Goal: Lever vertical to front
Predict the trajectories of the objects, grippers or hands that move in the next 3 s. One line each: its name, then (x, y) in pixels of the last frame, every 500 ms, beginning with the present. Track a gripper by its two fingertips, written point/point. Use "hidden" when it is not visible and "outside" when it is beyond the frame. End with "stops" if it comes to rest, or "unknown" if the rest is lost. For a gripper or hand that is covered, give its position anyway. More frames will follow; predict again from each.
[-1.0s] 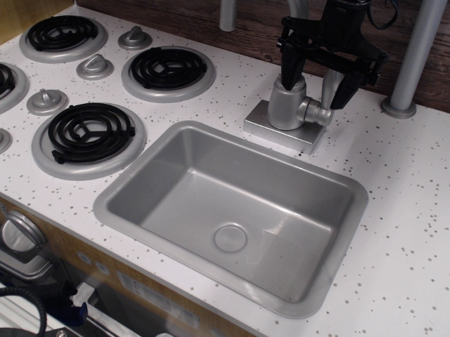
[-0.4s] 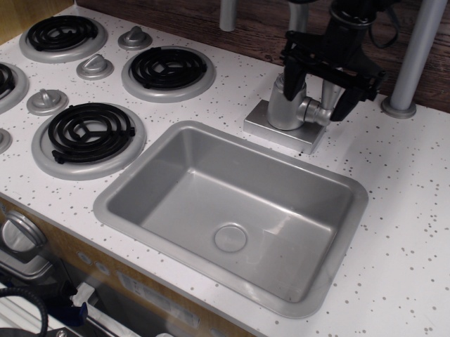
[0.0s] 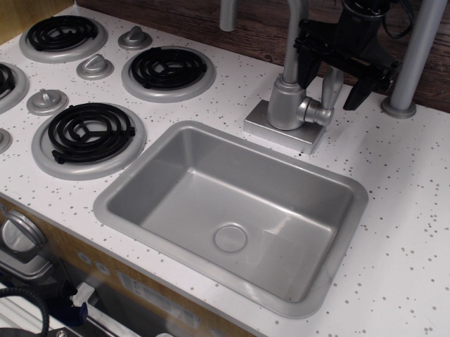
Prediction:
silver faucet lever: (328, 96) (328, 96) (328, 98) (327, 101) (321, 112) (317, 125) (314, 133)
black robot gripper: (303, 88)/(349, 110) (312, 75)/(355, 95) (325, 74)/(342, 82) (323, 80)/(339, 87) (309, 107)/(327, 114) (304, 131)/(318, 136) (299, 143)/(313, 147)

